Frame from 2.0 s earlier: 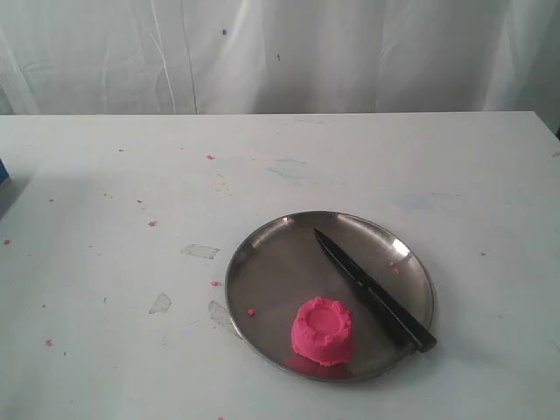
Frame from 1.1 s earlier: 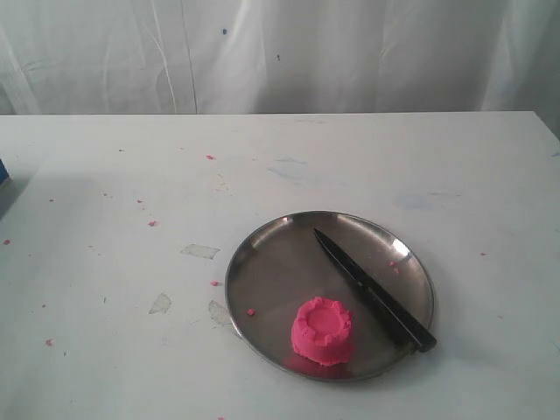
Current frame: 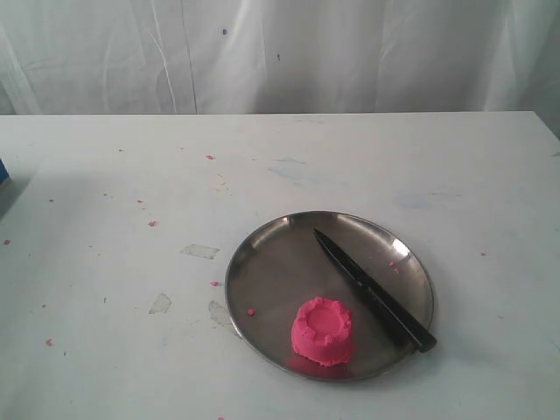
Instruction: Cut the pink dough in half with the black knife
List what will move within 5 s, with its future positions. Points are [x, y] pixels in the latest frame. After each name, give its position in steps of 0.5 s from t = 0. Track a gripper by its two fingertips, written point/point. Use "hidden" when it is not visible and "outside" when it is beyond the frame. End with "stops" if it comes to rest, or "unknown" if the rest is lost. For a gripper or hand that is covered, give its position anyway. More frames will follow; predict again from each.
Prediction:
black knife: [374, 290] [374, 290] [374, 290] [374, 290] [374, 290] [374, 290] [374, 290] [374, 290] [374, 290] [382, 302] [392, 317]
robot's right gripper: outside outside outside outside outside [453, 292]/[453, 292] [461, 299]/[461, 299] [391, 319]/[418, 307] [374, 310]/[401, 296] [379, 313]/[396, 306] [413, 359]/[430, 349]

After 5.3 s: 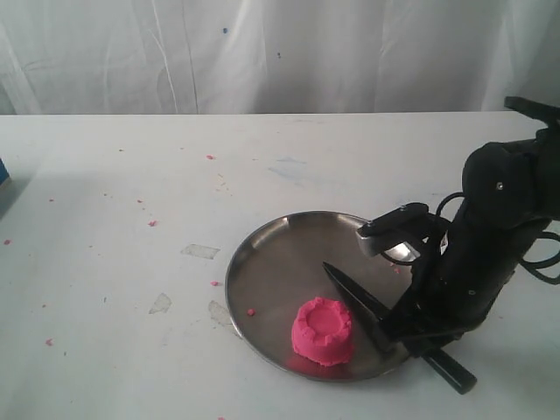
black knife: [398, 326] [395, 327] [393, 327] [390, 327] [390, 327] [390, 327] [390, 327] [390, 327] [390, 327] [389, 327] [386, 324]
robot's right gripper: [407, 352]/[424, 342] [390, 322]/[417, 309] [494, 236]/[525, 231] [474, 268]/[503, 272] [485, 317]/[508, 331] [458, 326]/[479, 339] [412, 351]/[444, 363] [413, 373]/[445, 386] [409, 372]/[442, 387] [413, 375]/[434, 385] [414, 380]/[427, 386]

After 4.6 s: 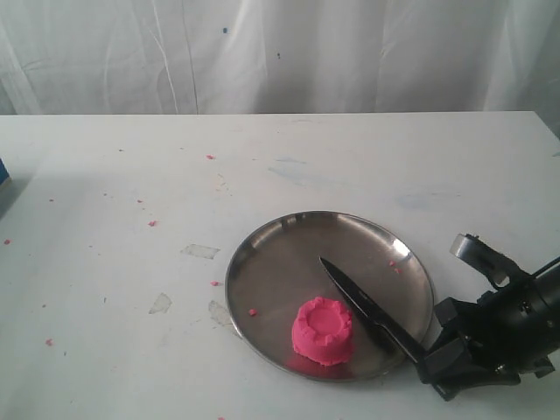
black knife: [388, 327] [385, 324] [370, 277] [353, 219] [339, 159] [341, 110] [344, 138] [353, 225] [360, 293] [356, 304] [352, 314]
robot's left gripper: outside outside outside outside outside outside outside [80, 224]/[83, 224] [187, 253]/[189, 255] [240, 199]/[243, 201] [298, 254]/[300, 257]
robot's right gripper: [414, 375]/[433, 385] [411, 380]/[422, 384] [385, 350]/[395, 354] [355, 286]/[363, 292] [347, 228]/[352, 232] [366, 210]/[372, 205] [363, 248]/[373, 237] [411, 318]/[423, 305] [418, 363]/[430, 350] [421, 371]/[431, 356] [418, 382]/[429, 367]

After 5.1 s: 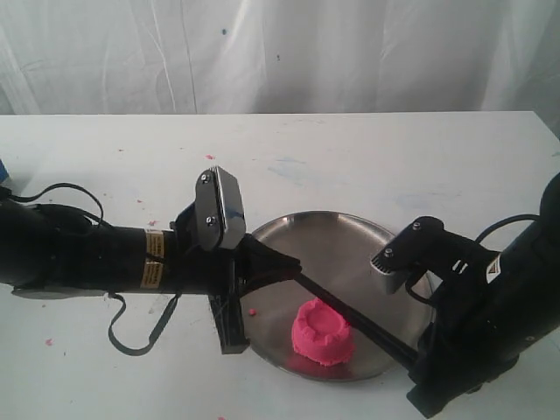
black knife: [352, 316] [353, 329] [353, 334] [353, 334] [352, 334] [352, 335] [352, 335] [353, 334] [353, 330] [355, 330] [360, 333]
robot's left gripper: [297, 266]/[299, 269] [301, 277]/[303, 280] [300, 279]/[302, 282] [298, 275]/[300, 278] [295, 264]/[296, 266] [300, 271]/[301, 273] [300, 274]/[301, 276] [298, 274]/[300, 276] [309, 268]/[311, 270] [309, 268]/[311, 270] [300, 275]/[301, 277]
robot's right gripper: [415, 382]/[426, 368] [416, 402]/[426, 388] [421, 399]/[431, 384] [419, 404]/[429, 389] [417, 404]/[427, 390] [417, 404]/[427, 390] [416, 403]/[427, 389] [419, 399]/[429, 385] [417, 391]/[427, 377] [424, 402]/[434, 387] [433, 402]/[443, 388]

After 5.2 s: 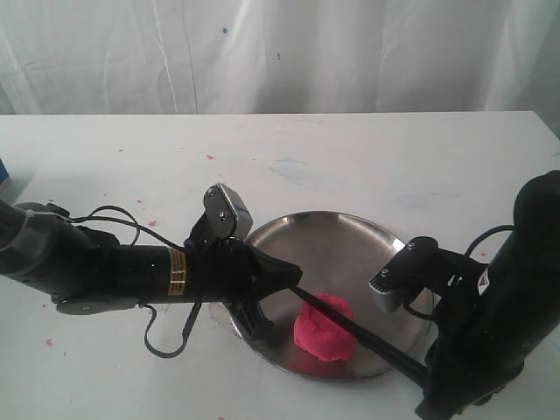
robot's left gripper: [300, 275]/[301, 277] [301, 274]/[302, 276] [300, 274]/[302, 276] [298, 275]/[300, 277] [296, 275]/[297, 277] [292, 277]/[294, 279] [291, 279]/[292, 281] [287, 282]/[289, 285] [283, 290]/[285, 292] [299, 259]/[300, 262] [306, 269]/[307, 271]
robot's right gripper: [430, 403]/[441, 388] [426, 399]/[436, 385] [424, 402]/[435, 388] [424, 405]/[434, 392] [423, 406]/[433, 392] [422, 404]/[432, 390] stops

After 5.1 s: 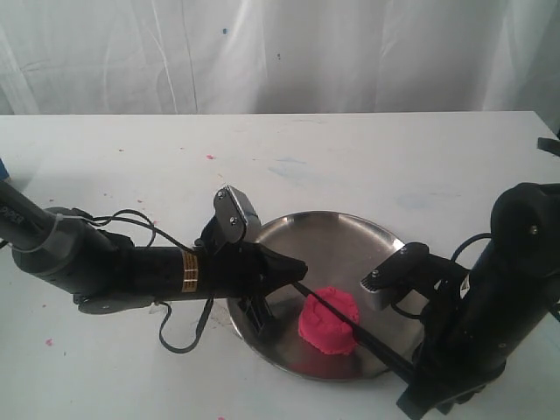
robot's left gripper: [306, 269]/[307, 271] [305, 272]/[307, 274] [304, 273]/[306, 275] [301, 274]/[302, 276] [300, 275]/[301, 277] [297, 277]/[299, 279] stops

